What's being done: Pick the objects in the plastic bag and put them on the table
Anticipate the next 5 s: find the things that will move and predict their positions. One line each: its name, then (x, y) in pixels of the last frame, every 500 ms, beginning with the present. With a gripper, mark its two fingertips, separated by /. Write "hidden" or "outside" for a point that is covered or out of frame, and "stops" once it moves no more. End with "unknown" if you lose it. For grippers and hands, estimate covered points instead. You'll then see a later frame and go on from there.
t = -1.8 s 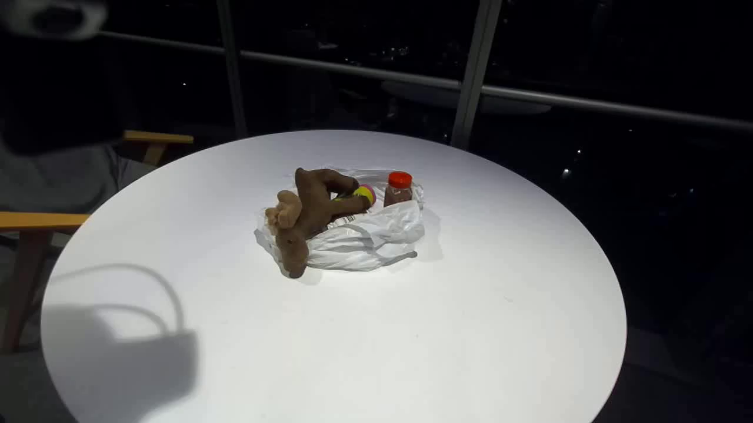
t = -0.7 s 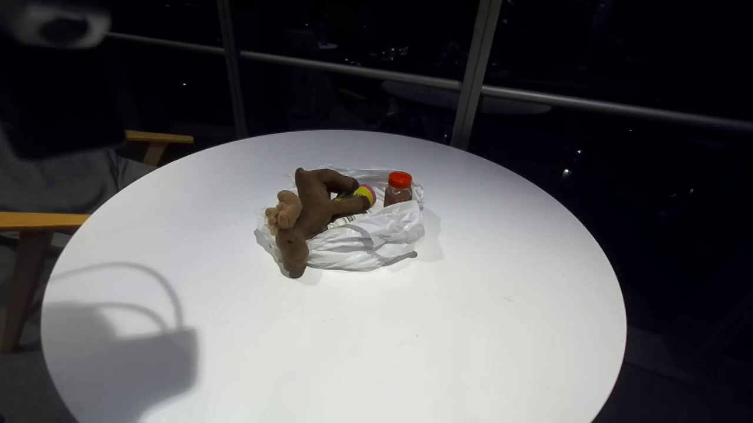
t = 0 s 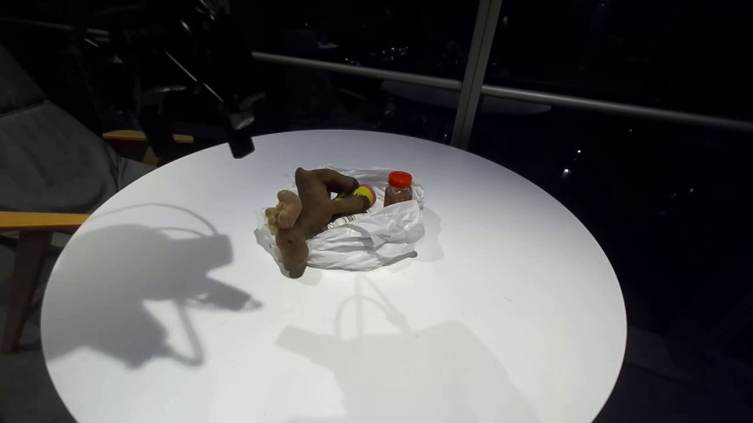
brown plush moose: (313, 214) (313, 214) (313, 215) (315, 213) (335, 206) (395, 214) (423, 317) (386, 336) (381, 342) stops
gripper: (247, 153)/(175, 155) (302, 175)/(255, 168) (327, 191)/(288, 184) (333, 194)/(314, 191) (341, 175)/(334, 174) (423, 176)/(414, 176) (457, 280)/(448, 279) (441, 273)/(412, 271) (446, 151)/(400, 155) (366, 172)/(331, 160) (357, 217)/(327, 199)

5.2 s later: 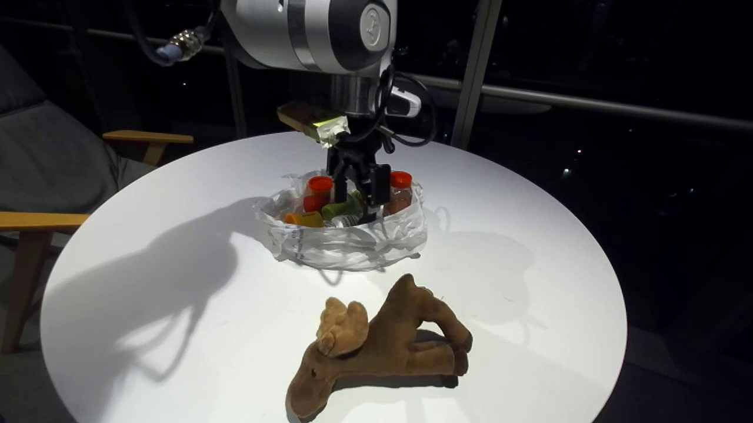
purple pencil sharpener: (368, 229) (368, 229) (368, 229) (368, 229) (370, 210) (348, 211) (322, 252) (327, 289) (337, 291) stops
gripper: (370, 225)/(342, 205) (376, 231)/(357, 205) (380, 239)/(366, 212) (377, 240)/(370, 224) (380, 222)/(373, 207) (369, 191)/(354, 177) (330, 259)/(314, 240) (347, 295)/(329, 275) (362, 275)/(331, 247) (358, 200)/(319, 183) (363, 229)/(327, 215)

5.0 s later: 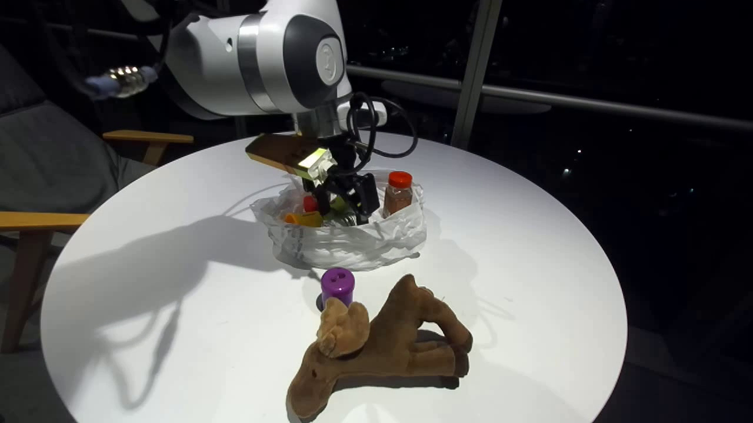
white pill bottle: (355, 220) (356, 220) (355, 206) (301, 184) (238, 275) (254, 312) (244, 304) (249, 308) (247, 307) (243, 305) (249, 308)
gripper: (363, 229)/(327, 215) (368, 237)/(347, 229) (371, 210)/(352, 201) (311, 189)/(288, 181) (247, 287)/(223, 277) (267, 316)/(242, 307) (273, 264)/(232, 247) (292, 203)/(254, 193) (321, 219)/(289, 208) (335, 229)/(312, 216) (326, 233)/(314, 224)

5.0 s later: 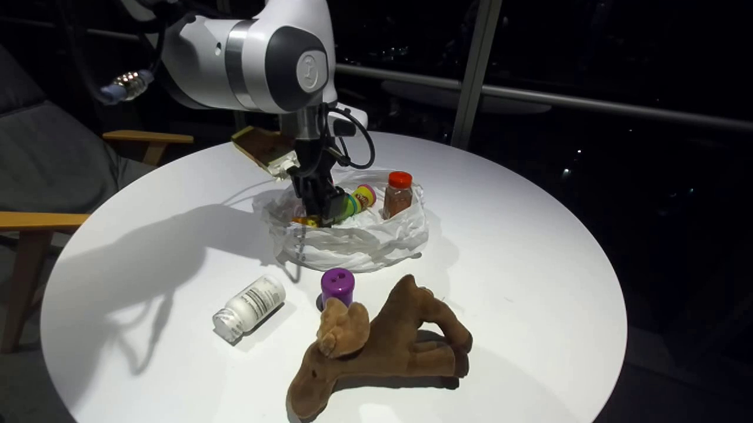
yellow-orange plastic cup: (309, 223) (279, 189) (249, 165) (232, 215) (214, 264) (209, 277) stops
gripper: (326, 233)/(314, 224) (338, 178)/(325, 170) (266, 171)/(251, 163) (235, 254)/(219, 245) (236, 273)/(215, 262) (284, 186)/(247, 174) (331, 181)/(295, 170) (352, 201)/(318, 190) (361, 216)/(328, 205) (355, 219)/(334, 210) (353, 217)/(339, 211)

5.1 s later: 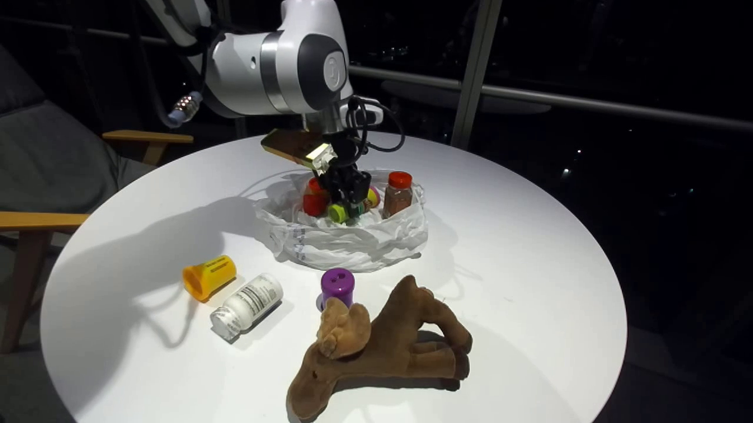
green dough tub with teal lid: (347, 210) (317, 173) (215, 190) (193, 223) (203, 233) stops
gripper: (354, 216)/(339, 210) (331, 179)/(316, 173) (224, 191)/(206, 185) (199, 232)/(182, 227) (215, 232)/(194, 225) (258, 172)/(222, 162) (308, 181)/(275, 170) (322, 189)/(291, 177) (323, 187)/(293, 173) (333, 195)/(305, 181) (343, 190)/(314, 176)

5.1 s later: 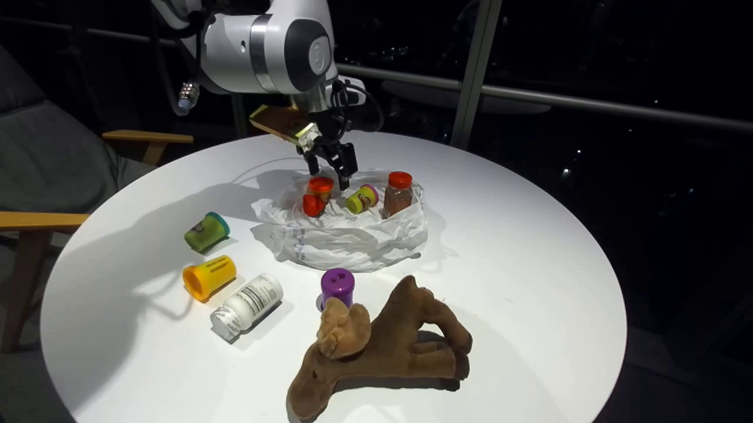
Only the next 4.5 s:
gripper: (344, 189)/(316, 175) (356, 188)/(327, 176) (355, 190)/(326, 177) (351, 191)/(322, 179) (350, 193)/(322, 181) (338, 197)/(327, 192) (343, 216)/(325, 207) (350, 217)/(322, 203) (350, 218)/(323, 204) (342, 163)/(312, 154)

